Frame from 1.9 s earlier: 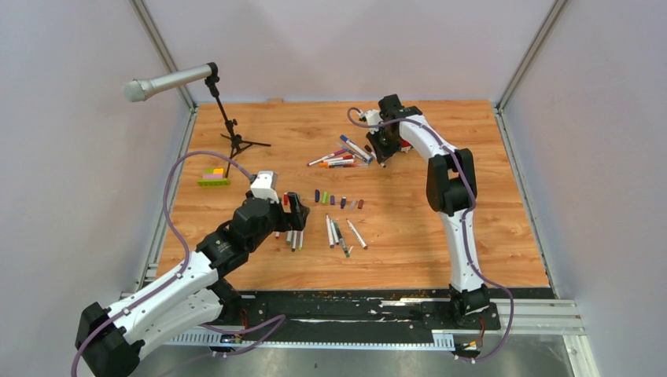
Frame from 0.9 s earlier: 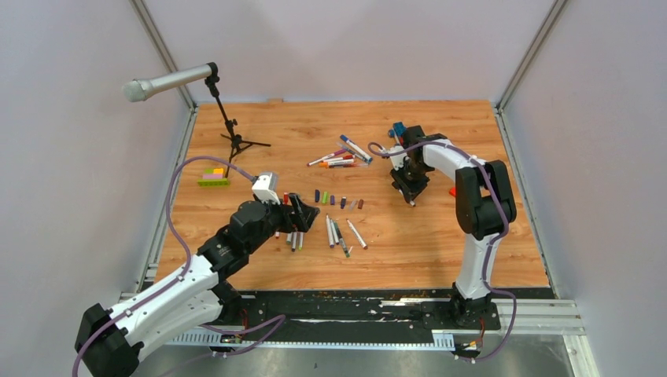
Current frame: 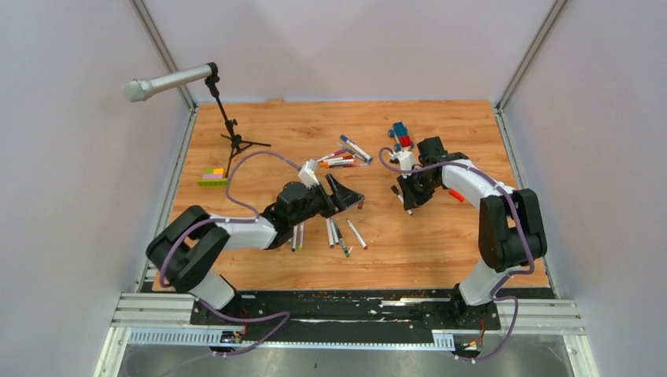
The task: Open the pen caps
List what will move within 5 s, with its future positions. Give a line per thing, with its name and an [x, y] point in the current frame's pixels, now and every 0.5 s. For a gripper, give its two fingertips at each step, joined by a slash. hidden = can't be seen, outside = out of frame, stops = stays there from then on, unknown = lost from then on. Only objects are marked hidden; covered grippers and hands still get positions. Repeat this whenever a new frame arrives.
white pen with brown tip: [403, 203] [394, 202] [388, 202] [388, 203] [390, 211] [385, 206] [384, 186] [391, 192] [396, 201] [384, 204] [386, 219]
dark brown pen cap: [395, 190] [387, 189] [380, 188] [381, 191] [384, 198] [380, 193] [377, 174] [385, 180] [389, 187] [358, 179] [317, 168]
robot's left gripper: [350, 203]/[363, 196] [371, 193]/[384, 186] [376, 191]/[385, 186] [382, 188]/[384, 187] [386, 195]/[388, 195] [380, 191]/[381, 190] [377, 170]/[378, 169] [387, 178]/[388, 177] [389, 185]/[390, 184] [368, 185]/[369, 184] [317, 162]/[318, 161]
robot's right gripper: [406, 208]/[407, 208] [392, 206]/[393, 205] [389, 206]/[389, 206] [389, 208]/[389, 208] [385, 210]/[388, 207] [382, 207]/[383, 206] [381, 212]/[384, 209] [384, 208]/[388, 205] [384, 206]/[384, 206] [370, 209]/[370, 208] [376, 224]/[377, 224]

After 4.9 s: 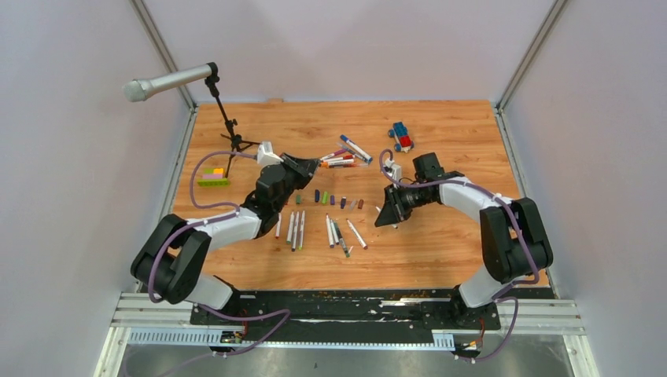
white pen with brown tip: [387, 218] [386, 223] [377, 230] stops
dark brown pen cap: [317, 164] [319, 185] [319, 201] [346, 202] [368, 203] hidden hidden [368, 204] stops
robot's left gripper: [317, 161]/[318, 160] [319, 183]/[320, 182] [321, 199]/[322, 199] [346, 199]/[348, 199] [371, 201]/[373, 201] [372, 205]/[374, 205] [368, 205]/[372, 206] [367, 202]/[374, 204] [341, 172]/[364, 179] [303, 155]/[328, 160] [290, 172]/[316, 179]
robot's right gripper: [376, 224]/[377, 223] [374, 228]/[376, 227] [375, 227]/[378, 226] [372, 220]/[378, 218] [397, 207]/[401, 204] [398, 209]/[402, 205] [398, 210]/[402, 207] [399, 210]/[402, 206] [400, 210]/[403, 206] [400, 210]/[403, 207] [398, 199]/[402, 195]

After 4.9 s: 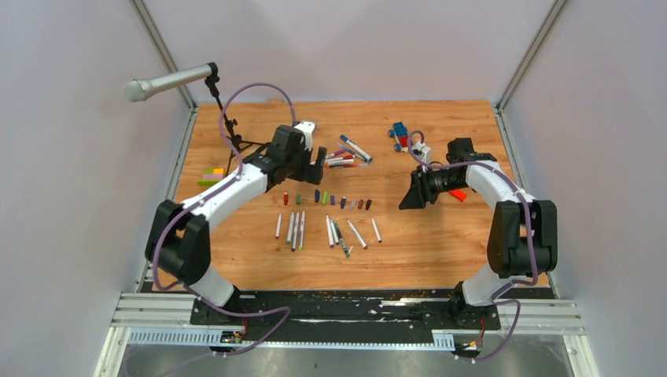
white and blue marker: [356, 148] [356, 148] [356, 148] [356, 148] [358, 147] [364, 144] [374, 150] [380, 165] [380, 188] stops
blue marker cap: [344, 137] [344, 137] [344, 137] [344, 137] [345, 137] [351, 134] [360, 138] [366, 149] [368, 171] stops
robot's left gripper: [296, 169]/[321, 175] [277, 190]/[303, 194] [273, 197]/[298, 199] [273, 198]/[298, 200] [273, 198]/[298, 200] [279, 196]/[303, 198] [303, 196]/[321, 194] [333, 185]/[344, 178] [354, 172]/[367, 165] [361, 171]/[370, 166] [369, 169]/[370, 168]
robot's right gripper: [399, 207]/[402, 203] [380, 156]/[385, 150] [357, 148]/[364, 142] [356, 149]/[361, 145] [358, 149]/[361, 147] [367, 148]/[371, 145] [378, 155]/[379, 154] [381, 178]/[382, 177] [381, 189]/[381, 188] stops

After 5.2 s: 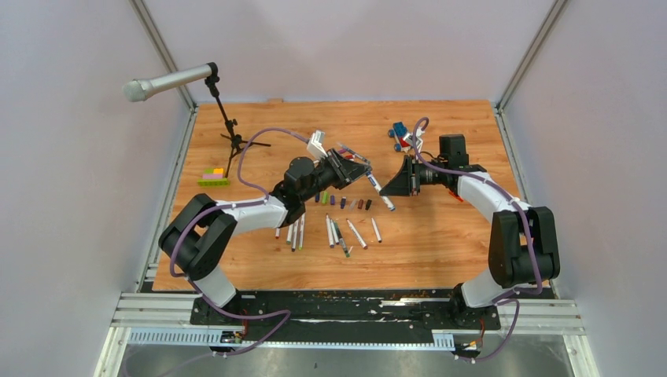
white and blue marker: [379, 191] [384, 195] [379, 204] [379, 213] [389, 215] [395, 218] [395, 223] [395, 227] [385, 230] [373, 233] [372, 233]
blue marker cap: [368, 173] [374, 177] [338, 143] [311, 125] [310, 145] [306, 167] [306, 177] [306, 185] [307, 185] [310, 185] [341, 195]
robot's left gripper: [369, 169]/[371, 168] [378, 174]/[379, 173] [359, 164]/[361, 164] [310, 113]/[311, 112] [312, 143]/[314, 143] [306, 169]/[308, 169] [306, 180]/[307, 180] [307, 182]/[309, 182] [308, 183]/[309, 183] [310, 182]/[312, 182] [340, 195]/[342, 195]
robot's right gripper: [380, 192]/[380, 191] [376, 198]/[376, 196] [364, 194]/[365, 192] [368, 216]/[369, 215] [380, 219]/[381, 218] [387, 219]/[389, 219] [388, 229]/[390, 229] [387, 228]/[390, 228] [386, 227]/[390, 227] [384, 226]/[391, 226] [392, 211]/[402, 208]

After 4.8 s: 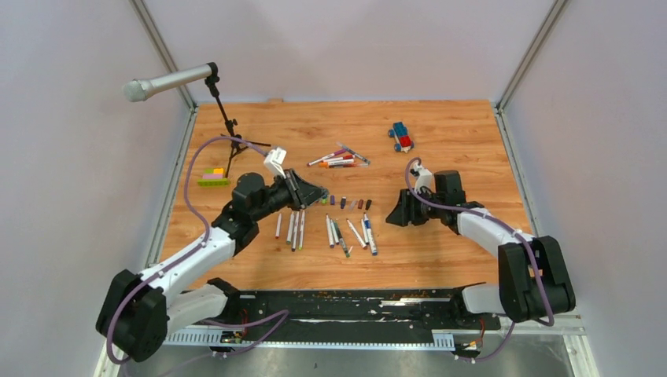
blue marker cap: [325, 194] [373, 199] stops
robot's left gripper: [326, 191]/[327, 191] [371, 197]/[374, 198] [379, 202]/[381, 203] [377, 202]/[382, 202] [374, 200]/[382, 201] [363, 178]/[376, 182] [316, 153]/[342, 162] [305, 147]/[323, 158] [315, 147]/[322, 153] [322, 154]/[326, 158] [321, 156]/[325, 159]
robot's right gripper: [387, 220]/[396, 218] [409, 198]/[421, 192] stops

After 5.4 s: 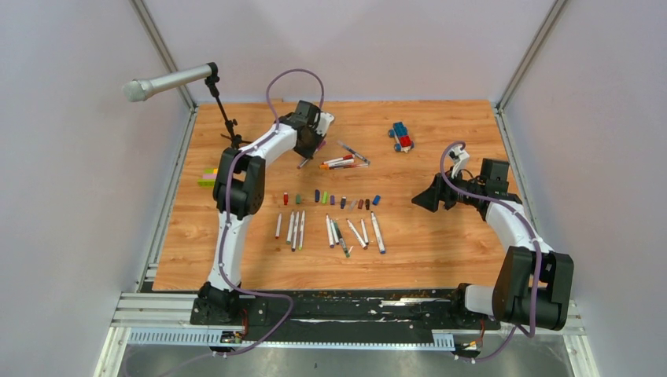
white and pink pen: [311, 155] [299, 162] [328, 166] [361, 173] [384, 177] [390, 180] [394, 184] [392, 190] [391, 193] [390, 193] [376, 203]
pink pen cap: [321, 145] hidden hidden [364, 153] [385, 157] [391, 161] [395, 164] [392, 171] [390, 173] [390, 172] [324, 84]
robot's left gripper: [309, 158]/[309, 158] [299, 163]/[299, 163] [318, 154]/[318, 154] [367, 178]/[367, 178] [384, 182]/[384, 182] [393, 186]/[393, 186] [392, 186]/[398, 187] [379, 174]/[389, 176] [391, 169]/[397, 170] [393, 169]/[393, 169] [325, 77]/[325, 77]
robot's right gripper: [412, 199]/[423, 193] [412, 199]/[423, 193] [408, 201]/[416, 194] [395, 205]/[398, 197] [387, 203]/[388, 199] [384, 203]/[385, 200] [384, 202]/[384, 201] [383, 208]/[383, 208] [382, 211]/[382, 210] [381, 211]/[381, 210] [370, 222]/[370, 221]

